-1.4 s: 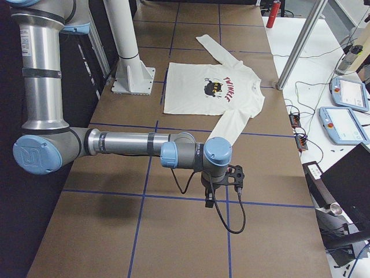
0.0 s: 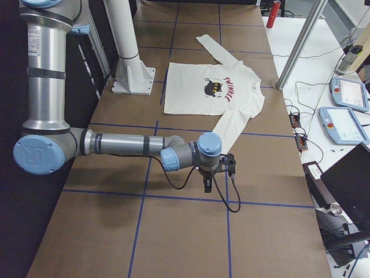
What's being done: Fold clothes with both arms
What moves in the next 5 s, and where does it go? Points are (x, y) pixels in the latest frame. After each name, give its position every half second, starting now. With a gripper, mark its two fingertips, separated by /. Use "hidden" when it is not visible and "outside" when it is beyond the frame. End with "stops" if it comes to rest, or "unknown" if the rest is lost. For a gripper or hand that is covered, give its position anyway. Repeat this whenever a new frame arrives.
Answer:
robot's right gripper: (207, 169)/(207, 188) (206, 157)/(205, 173) (202, 159)/(202, 174) (201, 162)/(200, 177) (201, 167)/(201, 175) (203, 167)/(203, 167) (212, 142)/(212, 142) (231, 94)/(231, 94) (241, 59)/(241, 59) (230, 52)/(230, 52) (226, 49)/(226, 51)

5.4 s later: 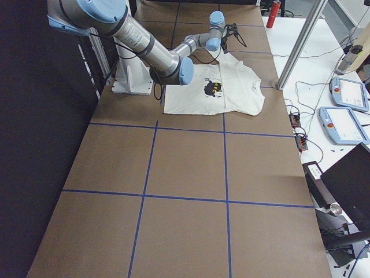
robot's left gripper: outside/(212, 1) (214, 5)/(214, 10) (205, 18)/(207, 22) (200, 29)/(203, 34) (202, 32)/(205, 37) (203, 34)/(206, 39) (203, 35)/(206, 39) (204, 36)/(205, 38) (204, 37)/(205, 38) (204, 38)/(204, 38) (218, 39)/(218, 39)
robot's right gripper: (224, 44)/(226, 53) (226, 55)/(228, 66) (231, 78)/(234, 88) (232, 100)/(237, 112) (228, 107)/(233, 119) (228, 107)/(233, 120) (229, 106)/(233, 119) (229, 106)/(233, 119) (229, 106)/(233, 118) (228, 108)/(232, 121) (220, 121)/(223, 135)

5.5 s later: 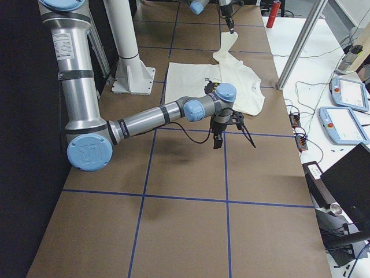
robot's left gripper: (232, 34)/(232, 34) (243, 37)/(243, 37) (238, 64)/(238, 64) (237, 84)/(237, 84) (232, 91)/(235, 92) (228, 87)/(233, 90) (215, 72)/(218, 76) (204, 52)/(205, 56) (201, 47)/(201, 51) stops
robot's right gripper: (214, 133)/(216, 148) (213, 136)/(215, 151) (213, 136)/(215, 151) (213, 136)/(215, 150) (213, 135)/(215, 150) (213, 129)/(214, 144) (207, 115)/(206, 129) (186, 103)/(184, 115) (173, 103)/(169, 114) (170, 105)/(167, 116) (168, 109)/(166, 116)

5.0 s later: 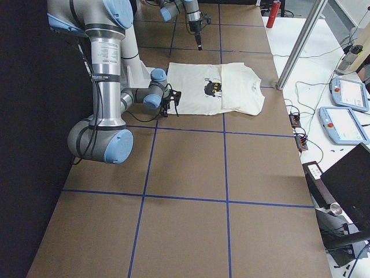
robot's left gripper: (200, 47)/(201, 51) (200, 47)/(201, 51) (194, 50)/(195, 55) (177, 58)/(180, 63) (174, 60)/(177, 65) (173, 61)/(175, 66) (173, 63)/(175, 66) (173, 64)/(174, 65) (172, 64)/(172, 66) (172, 65)/(172, 65) (170, 59)/(170, 59)
robot's right gripper: (168, 109)/(166, 116) (166, 110)/(166, 111) (166, 105)/(166, 105) (167, 102)/(167, 102) (168, 101)/(168, 101) (168, 100)/(168, 100) stops

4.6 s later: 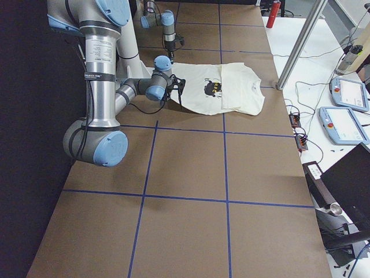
white long-sleeved printed shirt: (215, 88) (208, 85) (202, 83) (202, 83) (202, 83) (202, 83) (206, 83) (208, 83) (210, 83) stops
robot's left gripper: (172, 64)/(172, 64) (169, 55)/(169, 55) (157, 43)/(157, 43) (152, 40)/(152, 40) (163, 38)/(163, 39) (180, 36)/(180, 36) (192, 36)/(192, 37) (208, 42)/(208, 42) (218, 51)/(218, 51) (221, 52)/(221, 52) (224, 55)/(224, 55)
robot's right gripper: (169, 99)/(169, 99) (167, 97)/(167, 97) (151, 91)/(151, 91) (146, 87)/(146, 88) (162, 83)/(162, 83) (183, 84)/(182, 85) (201, 86)/(201, 87) (219, 90)/(219, 90) (230, 94)/(230, 94) (234, 98)/(234, 98) (234, 98)/(234, 98)

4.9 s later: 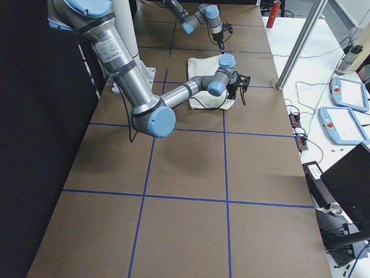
white long-sleeved printed shirt: (212, 83) (212, 84) (212, 84) (212, 84) (212, 84) (212, 84) (205, 87) (193, 94) (188, 96) stops
robot's left gripper: (223, 54)/(223, 54) (225, 55)/(225, 55) (227, 44)/(230, 50) (225, 37)/(227, 44) (224, 37)/(227, 43) (224, 37)/(227, 43) (224, 37)/(227, 43) (223, 38)/(225, 44) (212, 44)/(216, 49) (188, 58)/(192, 62) (182, 65)/(186, 69)
robot's right gripper: (234, 98)/(234, 98) (233, 97)/(232, 100) (227, 93)/(223, 104) (203, 95)/(200, 107) (196, 100)/(193, 111) (194, 104)/(193, 109) (183, 106)/(183, 106) (157, 108)/(157, 108) (157, 99)/(156, 106) (174, 85)/(172, 99) (178, 84)/(176, 98)

